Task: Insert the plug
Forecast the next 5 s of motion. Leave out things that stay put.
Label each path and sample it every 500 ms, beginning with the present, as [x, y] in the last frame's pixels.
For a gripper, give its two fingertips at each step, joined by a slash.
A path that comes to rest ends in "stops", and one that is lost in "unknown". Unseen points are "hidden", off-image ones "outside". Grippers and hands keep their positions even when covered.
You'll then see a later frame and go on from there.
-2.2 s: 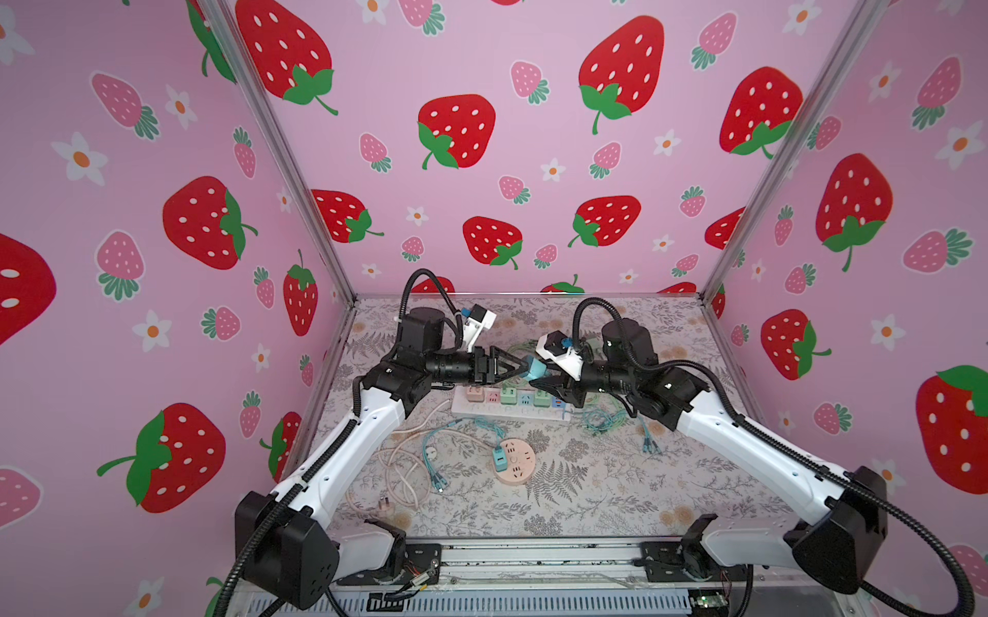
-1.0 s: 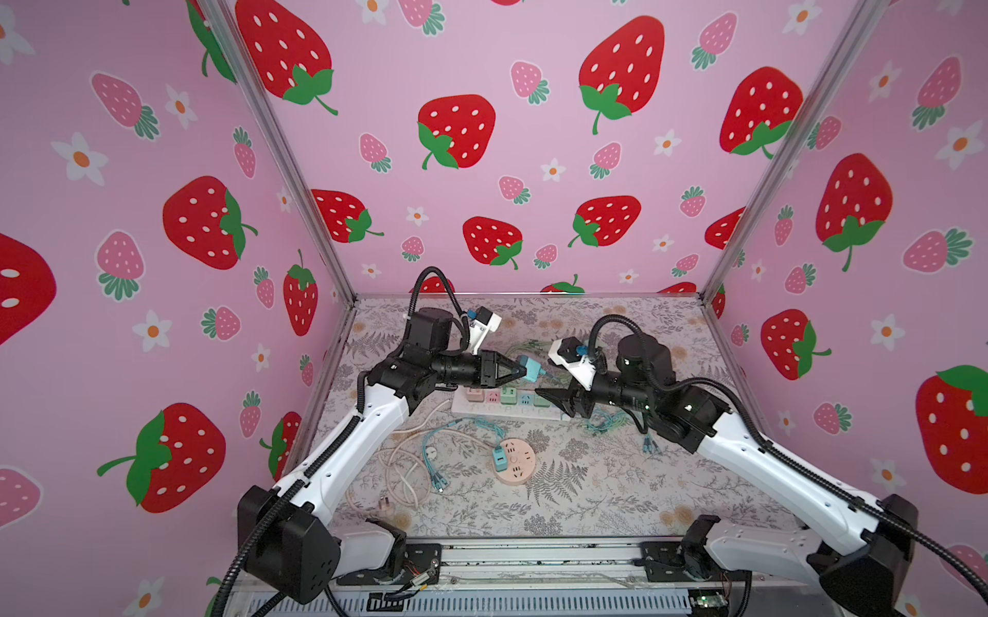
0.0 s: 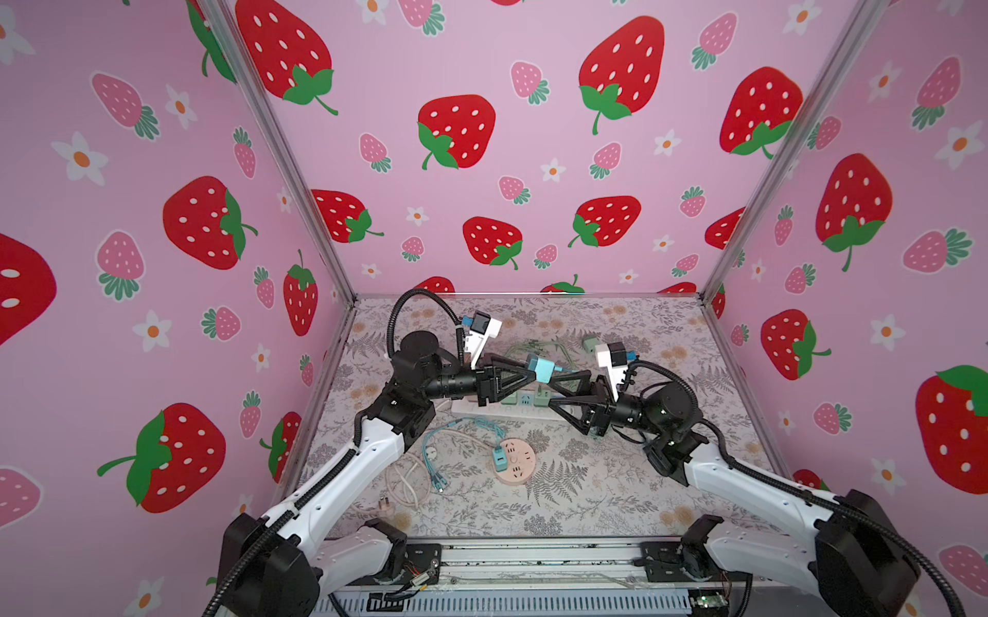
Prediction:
blue charger plug: [542, 369] [543, 376] [546, 375] [545, 376] [549, 368] [548, 384] [539, 410] [534, 418] [525, 426] [517, 434] [512, 437]
robot's left gripper: [530, 372]/[532, 377] [531, 378]/[533, 386] [535, 380]/[537, 388] [535, 383]/[537, 390] [516, 389]/[523, 399] [478, 428]/[490, 428] [475, 471]/[487, 468] [490, 479]/[503, 478] [488, 470]/[499, 468] [480, 475]/[490, 473] [480, 474]/[492, 472]
robot's right gripper: [551, 399]/[549, 382] [553, 391]/[549, 380] [550, 383]/[546, 375] [548, 384]/[546, 379] [553, 373]/[555, 367] [550, 389]/[555, 382] [540, 416]/[544, 409] [535, 429]/[539, 422] [524, 437]/[527, 429] [515, 447]/[517, 438] [514, 444]/[515, 435]

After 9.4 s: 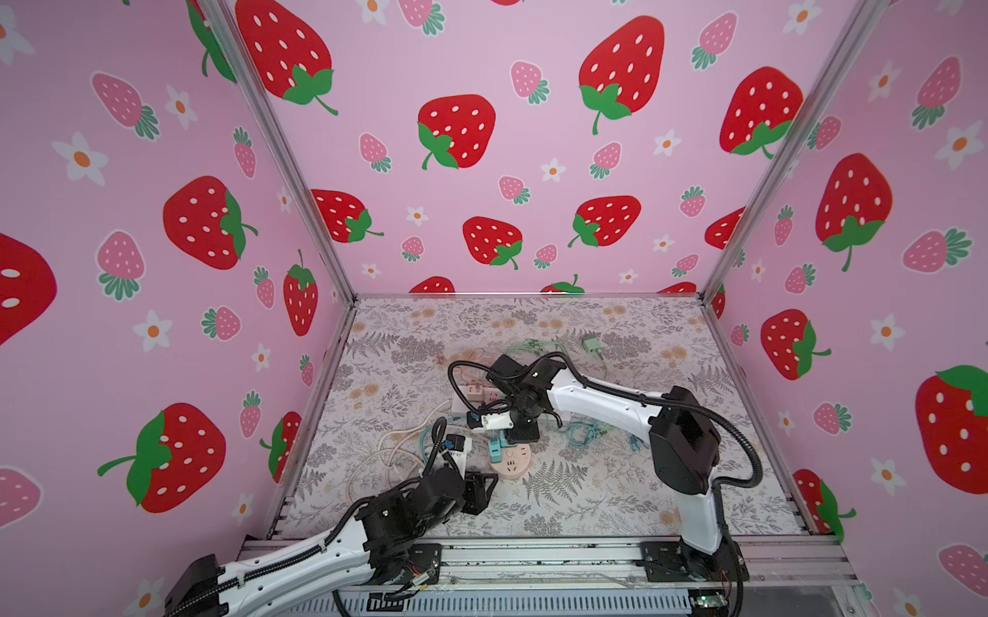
robot's left gripper: [482, 475]/[497, 478] [483, 476]/[498, 480] [482, 477]/[498, 481] [484, 475]/[501, 481] [485, 468]/[506, 476] [489, 455]/[511, 465] [471, 422]/[495, 426] [455, 416]/[487, 417] stops
robot's right gripper: [512, 444]/[512, 434] [512, 445]/[512, 436] [510, 445]/[509, 435] [518, 453]/[518, 436] [528, 474]/[529, 446] [541, 427]/[548, 395] [583, 345]/[607, 336] [591, 337]/[616, 333] [585, 341]/[607, 338] [583, 344]/[598, 342] [582, 343]/[594, 341]

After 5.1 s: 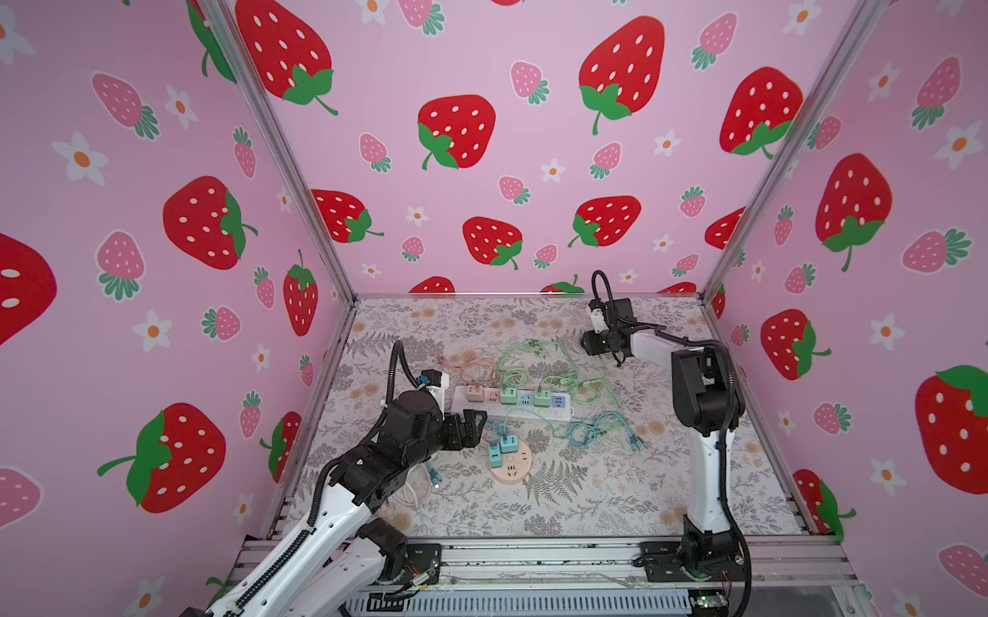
green charger plug: [590, 341] [600, 321] [614, 294] [630, 262] [660, 221] [658, 238] [593, 345] [552, 400] [544, 409] stops
robot's left gripper: [452, 415]/[485, 415] [452, 414]/[485, 414] [455, 414]/[487, 415] [458, 413]/[490, 413] [462, 413]/[494, 414] [468, 413]/[499, 415] [489, 401]/[515, 406] [514, 401]/[530, 404] [521, 409]/[534, 411] stops
robot's right gripper: [582, 343]/[594, 341] [587, 341]/[599, 339] [607, 296]/[622, 292] [618, 266]/[636, 259] [651, 220]/[673, 211] [646, 239]/[666, 228] [577, 362]/[587, 348] [543, 415]/[548, 398] [535, 425]/[538, 407] stops

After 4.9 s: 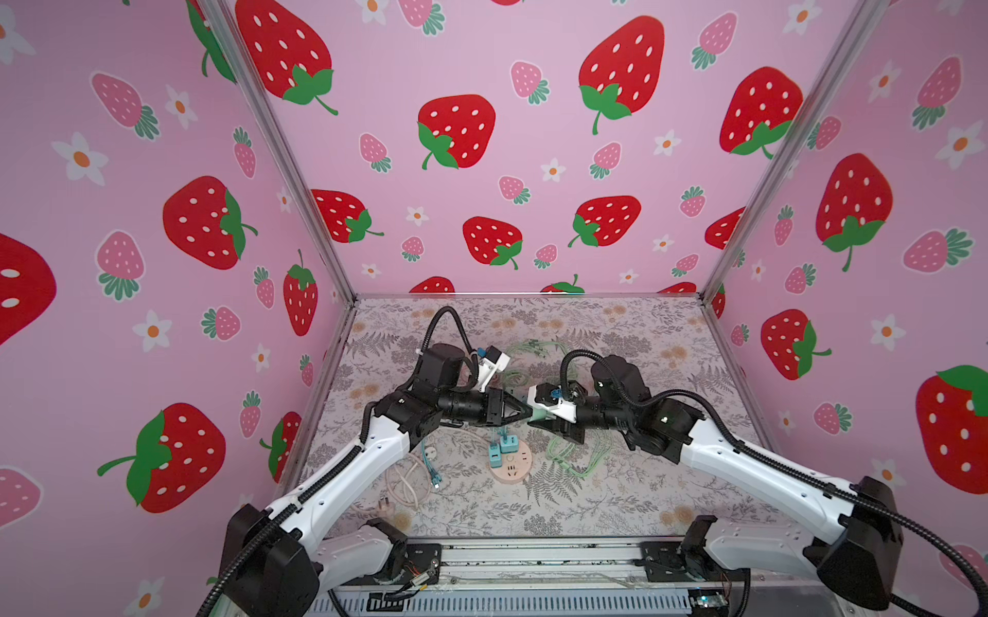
green charger plug: [539, 407] [538, 402] [538, 396] [543, 394] [547, 395] [551, 396] [551, 398] [551, 389] [549, 385] [537, 418] [523, 446]
robot's left gripper: [525, 413]/[530, 413] [524, 403]/[530, 404] [523, 395]/[528, 398] [526, 387]/[530, 392] [534, 396]/[537, 403] [538, 398]/[540, 406] [539, 399]/[541, 408] [523, 409]/[529, 425] [483, 419]/[498, 430] [471, 439]/[488, 440] [477, 457]/[489, 456]
robot's right gripper: [529, 423]/[532, 404] [542, 416]/[555, 382] [565, 415]/[571, 396] [560, 411]/[560, 396] [559, 406]/[556, 392] [553, 405]/[549, 392] [549, 405]/[547, 398] [548, 397]/[549, 389] [547, 388]/[550, 381] [537, 433]/[540, 425] [526, 455]/[527, 446]

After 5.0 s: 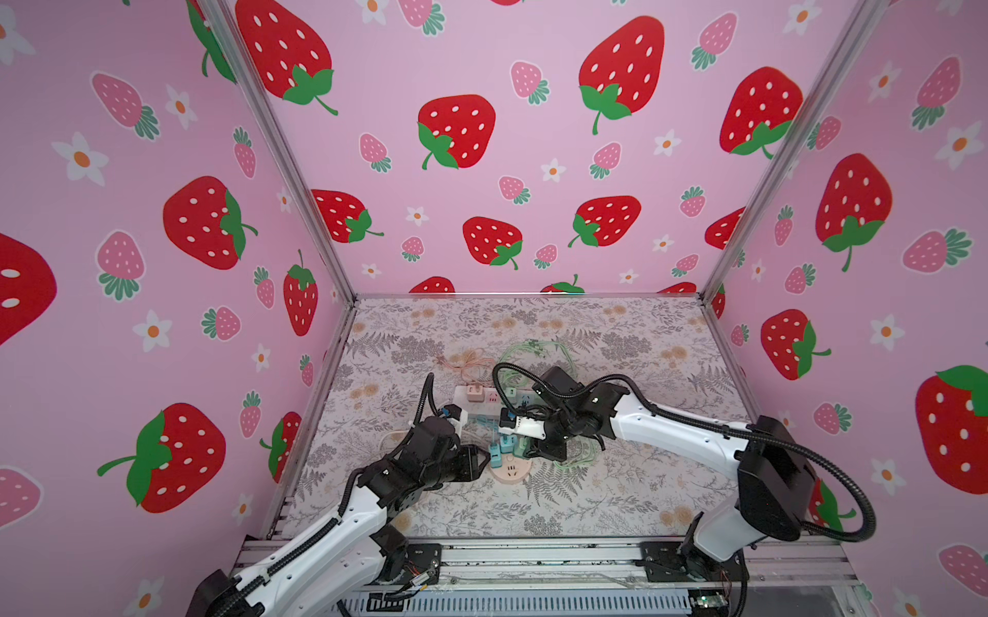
green charger plug: [522, 446] [517, 450] [513, 455] [510, 456] [508, 456] stops
robot's left gripper: [477, 457]/[490, 456] [483, 457]/[494, 457] [486, 470]/[498, 470] [489, 472]/[499, 471] [488, 471]/[498, 469] [490, 467]/[497, 464] [489, 465]/[495, 463] [485, 469]/[491, 467] [487, 472]/[494, 470] stops
robot's right gripper: [525, 456]/[526, 446] [519, 462]/[519, 453] [519, 467]/[518, 457] [515, 468]/[514, 458] [515, 466]/[514, 456] [512, 463]/[512, 453] [510, 461]/[510, 451] [509, 462]/[509, 452] [509, 463]/[510, 454] [506, 463]/[507, 452] [502, 468]/[506, 447]

